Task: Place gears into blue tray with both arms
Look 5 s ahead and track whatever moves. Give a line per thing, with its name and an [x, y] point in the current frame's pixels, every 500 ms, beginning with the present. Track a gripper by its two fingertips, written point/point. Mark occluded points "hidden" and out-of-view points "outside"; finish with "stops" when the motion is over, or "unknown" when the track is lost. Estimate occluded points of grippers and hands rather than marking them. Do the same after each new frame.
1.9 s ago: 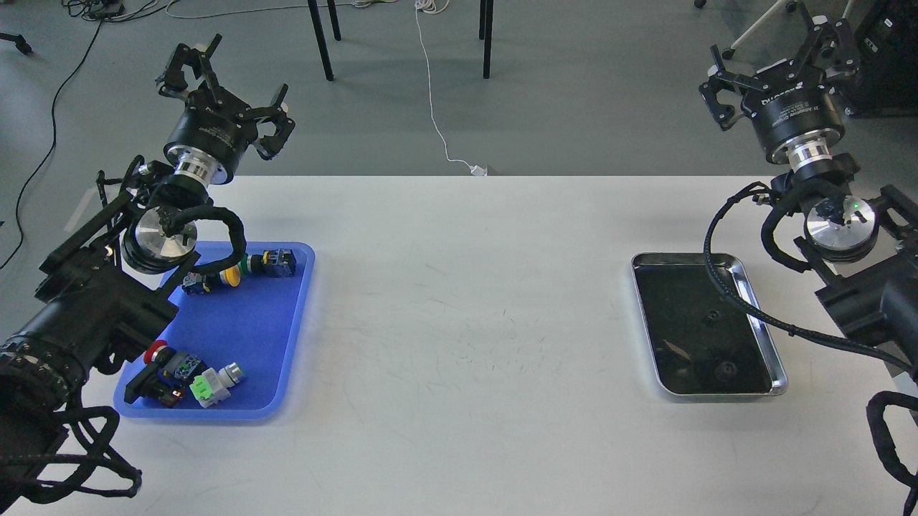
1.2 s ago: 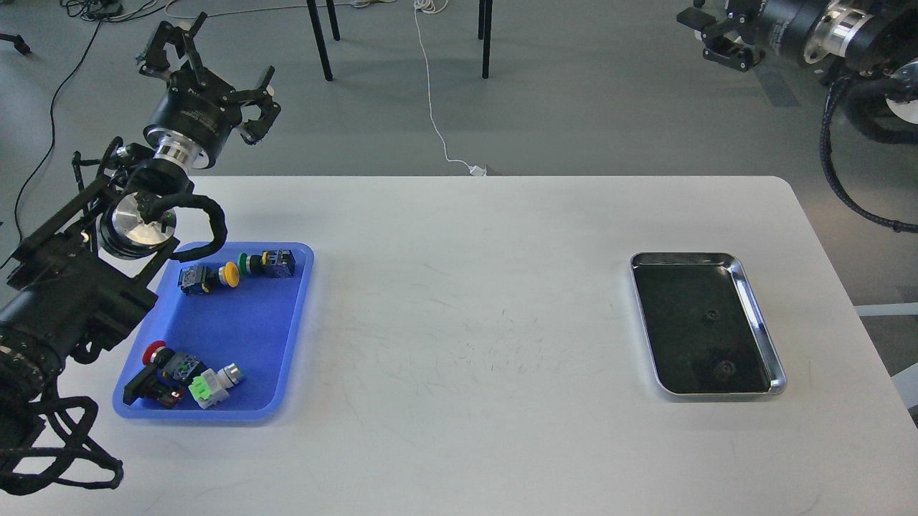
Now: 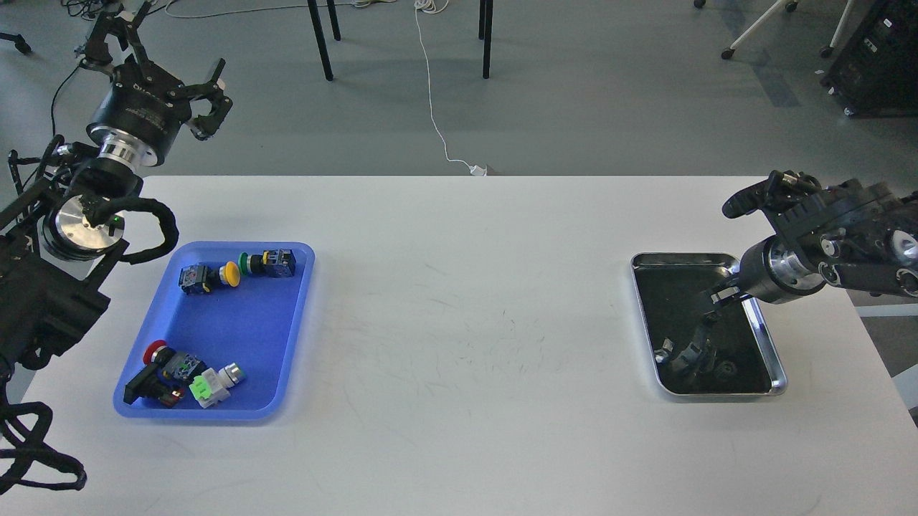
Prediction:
small black gear: [711, 315] [711, 315] [710, 316] [709, 299] [556, 296] [463, 318] [470, 332] [473, 338] [472, 338] hidden [472, 338]
robot's left gripper: [151, 9]/[221, 58] [152, 13]/[221, 62] [150, 16]/[220, 65] [151, 20]/[220, 69] [150, 19]/[219, 68] [120, 20]/[191, 69] [120, 21]/[191, 70] [188, 27]/[242, 86] [412, 56]/[398, 109] [506, 324]/[472, 285] [499, 354]/[481, 320]
robot's right gripper: [700, 304]/[733, 290] [710, 316]/[735, 306] [702, 321]/[725, 313] [713, 315]/[717, 313] [544, 259]/[548, 257] [466, 322]/[471, 320] [462, 340]/[491, 330] [465, 192]/[507, 204] [678, 36]/[665, 96] [797, 112]/[742, 165] [792, 162]/[736, 211]

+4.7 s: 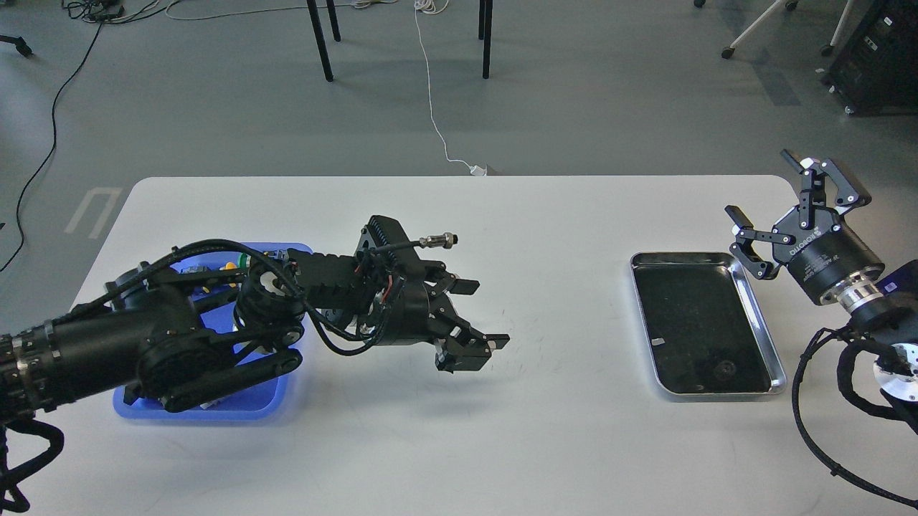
small black gear: hidden [472, 338] [472, 337] [378, 277] [227, 298] [202, 318] stops
robot's left gripper: [508, 357]/[483, 312] [484, 356]/[471, 331] [475, 350]/[470, 341] [364, 287]/[357, 280] [235, 308]/[225, 301] [229, 308]/[188, 290] [210, 94]/[202, 138] outside/[234, 53] [181, 17]/[239, 73] [163, 26]/[222, 82] [155, 29]/[214, 84]
robot's right gripper: [786, 162]/[732, 211] [793, 160]/[736, 209] [789, 161]/[732, 209] [797, 156]/[741, 206] [802, 152]/[745, 202] [820, 143]/[763, 195] [895, 62]/[844, 129] [724, 102]/[744, 145] [646, 286]/[691, 275] [704, 360]/[733, 345] [714, 370]/[737, 358]

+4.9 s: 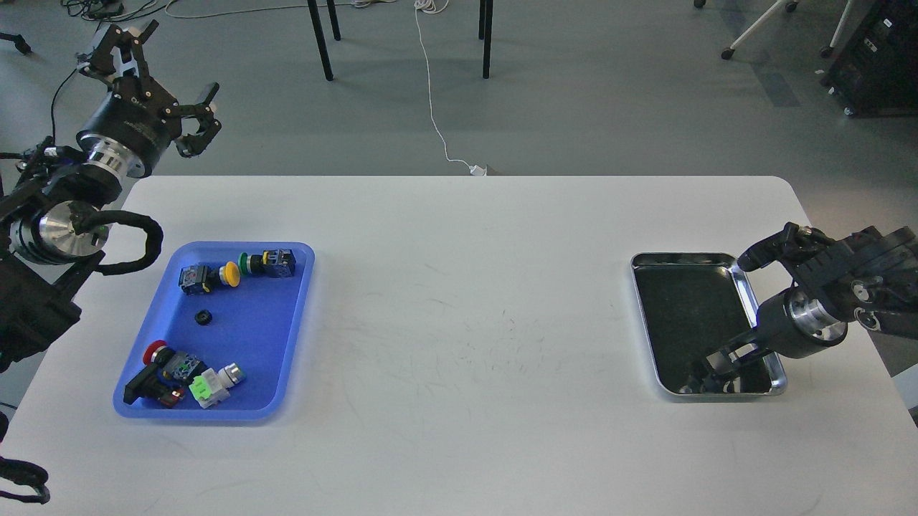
small black gear: [726, 368] [723, 368] [702, 309] [520, 298] [460, 348] [463, 348] [465, 352] [465, 353] [465, 353] [465, 353] [457, 346]
robot's left gripper: [156, 29]/[215, 84] [155, 31]/[214, 86] [155, 32]/[213, 87] [159, 33]/[217, 89] [149, 34]/[207, 90] [143, 32]/[202, 88] [189, 1]/[235, 67] [449, 110]/[425, 144] [544, 321]/[509, 284] [487, 372]/[474, 345] [468, 368]/[464, 360]
robot's right gripper: [711, 368]/[735, 355] [717, 372]/[727, 367] [688, 316]/[695, 313] [524, 298]/[530, 296] [457, 352]/[468, 347] [453, 325]/[489, 314] [600, 98]/[621, 135] [794, 82]/[751, 141] [879, 138]/[813, 183] [859, 147]/[794, 190] [859, 146]/[794, 190]

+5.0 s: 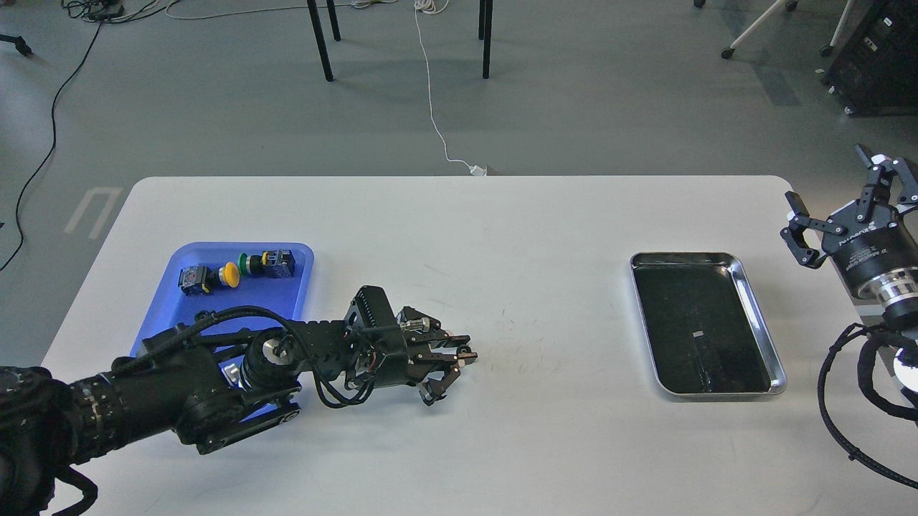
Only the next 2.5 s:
small black gear: [465, 351] [392, 295] [283, 307] [259, 316] stops
robot's left gripper: [470, 366]/[465, 356] [417, 307]/[413, 301] [273, 314]/[265, 307] [277, 311]/[237, 289] [255, 120]/[229, 147] outside/[271, 63]
robot's right gripper: [859, 147]/[794, 190] [870, 143]/[803, 186] [859, 140]/[793, 184] [864, 145]/[798, 188] [903, 107]/[827, 153] outside/[881, 42]

